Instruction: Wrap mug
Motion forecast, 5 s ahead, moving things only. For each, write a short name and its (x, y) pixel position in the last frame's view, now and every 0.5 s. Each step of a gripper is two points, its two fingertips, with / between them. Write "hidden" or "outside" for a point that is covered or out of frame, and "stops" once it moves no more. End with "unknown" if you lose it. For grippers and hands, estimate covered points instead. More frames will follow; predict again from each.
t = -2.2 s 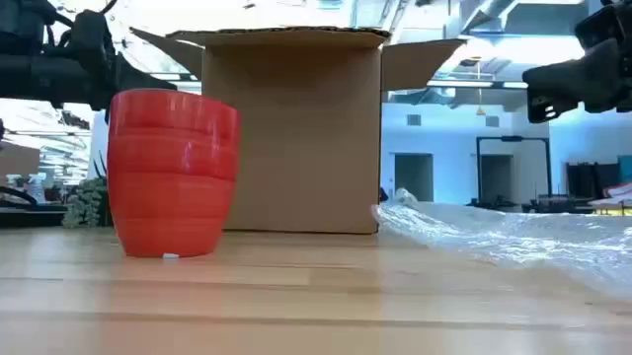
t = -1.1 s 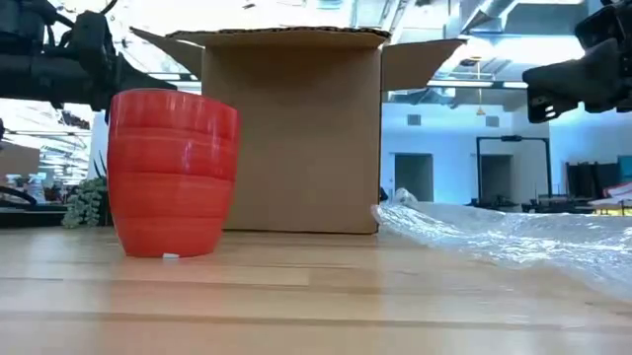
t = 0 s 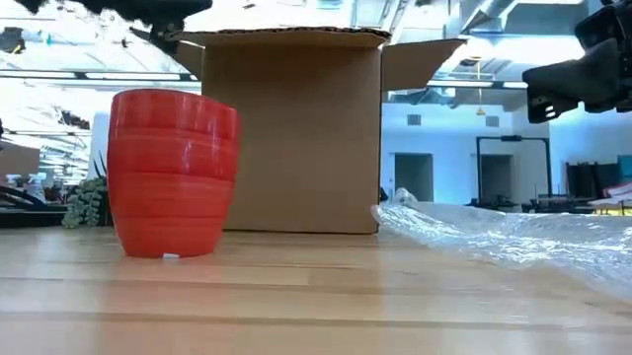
red mug with white handle: (172, 173) (172, 173) (182, 169) (186, 169) (119, 138) (35, 99) (4, 143) hidden hidden (1, 150) (1, 150)
left gripper: (166, 51)/(176, 49) (178, 59)/(184, 54) (176, 94)/(185, 89) (177, 118)/(187, 114) (118, 92)/(130, 89) (44, 57)/(57, 54) outside outside outside outside outside

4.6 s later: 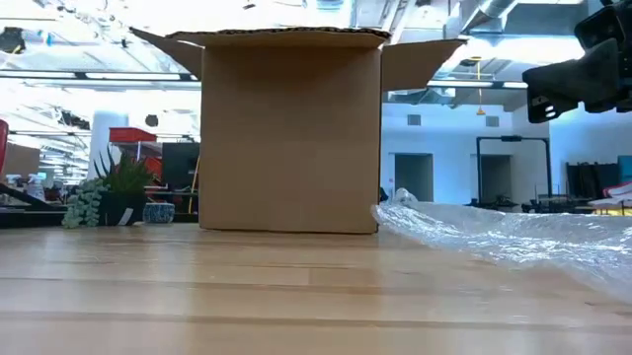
clear bubble wrap sheet: (523, 239) (525, 240) (526, 241) (530, 239) (522, 185) (460, 141) (378, 145) (316, 180) (307, 218) (311, 229) (305, 225)
left gripper: outside outside outside (630, 226)/(603, 206) outside outside outside (71, 20)/(76, 16) outside outside (296, 35)/(310, 10)
right gripper: (523, 75)/(526, 79) (523, 75)/(526, 79) (523, 75)/(526, 79) (523, 75)/(526, 79) (524, 77)/(527, 81) (524, 78)/(527, 82) (525, 76)/(529, 80) (534, 70)/(538, 74) (551, 66)/(555, 71) outside outside

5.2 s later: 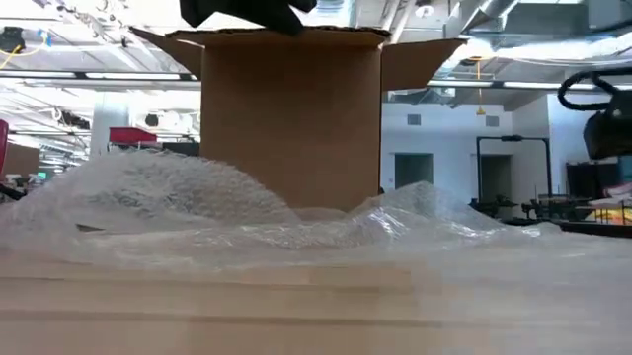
clear bubble wrap sheet: (301, 222) (301, 221) (301, 221) (318, 203) (318, 217) (318, 225) (324, 224) (326, 224) (318, 229) (319, 234) (323, 239)
left gripper: (296, 35)/(310, 10) (265, 48)/(278, 22) (260, 204)/(264, 199) (180, 87)/(185, 79) (182, 26)/(190, 18) (253, 147)/(261, 141) outside (310, 185)/(316, 180) (247, 218)/(254, 212) outside outside
right gripper: outside (554, 150)/(559, 148) (458, 241)/(468, 239) (596, 213)/(603, 211) outside (510, 256)/(500, 249) (506, 241)/(497, 236) (505, 243)/(496, 237) (510, 247)/(500, 242) (523, 249)/(512, 244) (538, 250)/(527, 247)

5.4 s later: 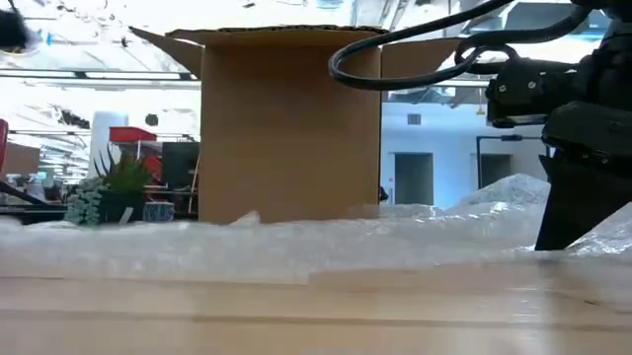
clear bubble wrap sheet: (326, 243) (311, 252) (311, 256) (311, 256) (314, 256) (316, 256) (272, 237) (296, 247) (293, 245) (301, 237) (296, 237)
green and white patterned mug: hidden hidden hidden hidden hidden hidden (105, 12) (176, 12) (207, 125) (235, 136) (287, 172)
left gripper: outside outside outside outside outside outside outside outside (221, 82)/(218, 74) (247, 105)/(244, 97) (309, 133)/(304, 125)
right gripper: (550, 251)/(538, 248) (629, 247)/(624, 243) (578, 237)/(565, 230) (532, 204)/(520, 196) (508, 196)/(498, 188) (484, 188)/(475, 180) (310, 283)/(297, 274) (433, 164)/(428, 159) (598, 257)/(584, 253) outside outside

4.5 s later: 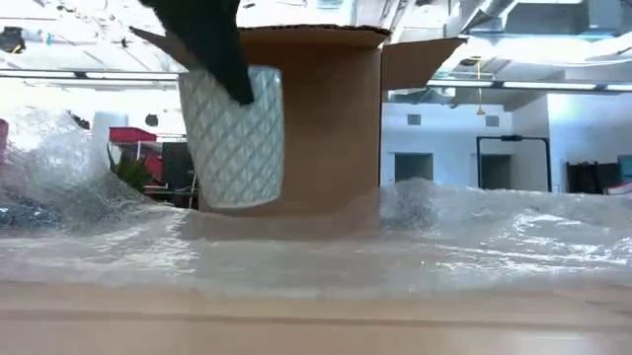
clear bubble wrap sheet: (301, 237) (296, 237) (296, 237) (296, 237) (299, 237) (303, 242) (307, 251) (310, 260) (312, 265) (314, 269) (316, 273)
green and white patterned mug: (235, 136) (287, 172) (273, 170) (263, 170) (265, 170) (260, 161) (247, 146) (233, 130) (220, 133) (207, 140) (194, 147)
left gripper: (247, 105)/(244, 97) (309, 133)/(304, 125) (289, 132)/(286, 124) (278, 132)/(276, 124) (284, 130)/(281, 122) (280, 119)/(277, 112) (264, 103)/(262, 96) (248, 86)/(247, 80) (234, 88)/(233, 82) (219, 95)/(220, 88) (205, 101)/(207, 94)

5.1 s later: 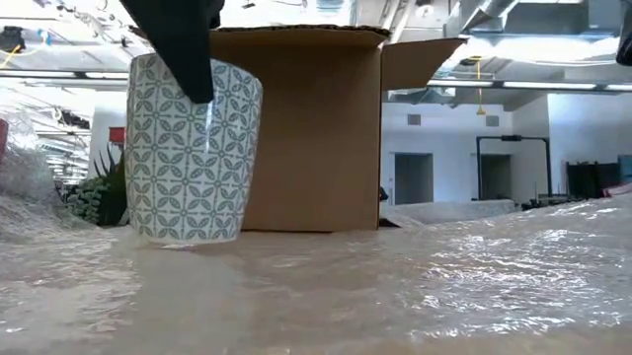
clear bubble wrap sheet: (316, 274) (316, 276) (316, 278) (316, 278) (316, 278) (334, 259) (357, 236) (329, 220) (239, 229) (225, 214) (217, 197)
green and white patterned mug: (192, 149) (179, 138) (173, 156) (169, 161) stops
left gripper: (202, 103)/(204, 96) (191, 80)/(196, 75) (187, 81)/(200, 78) outside outside outside outside outside outside outside outside

